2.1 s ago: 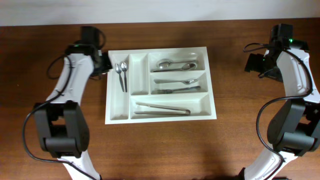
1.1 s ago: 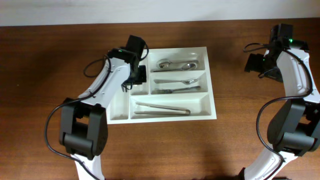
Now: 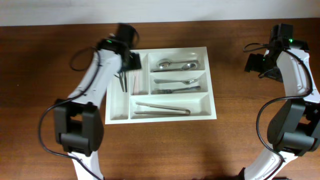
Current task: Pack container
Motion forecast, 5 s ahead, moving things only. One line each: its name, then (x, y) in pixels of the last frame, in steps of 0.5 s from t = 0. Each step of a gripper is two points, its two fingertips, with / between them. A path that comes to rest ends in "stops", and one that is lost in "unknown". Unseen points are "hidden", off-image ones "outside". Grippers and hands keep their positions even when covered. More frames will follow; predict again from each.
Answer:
robot's left gripper: (110, 69)/(133, 65) (59, 66)/(81, 55) (57, 66)/(79, 55) (54, 68)/(77, 56) (33, 37)/(65, 24) (58, 88)/(88, 82) (69, 112)/(97, 106) (73, 117)/(100, 112) stops

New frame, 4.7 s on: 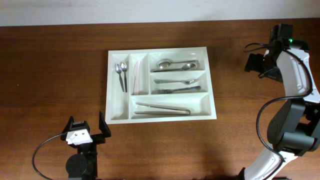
robot's right gripper: (249, 70)/(273, 77) (249, 70)/(273, 77) (241, 65)/(264, 73) (235, 70)/(263, 75) (235, 95)/(264, 96) (232, 109)/(260, 109) (226, 113)/(253, 113) stops

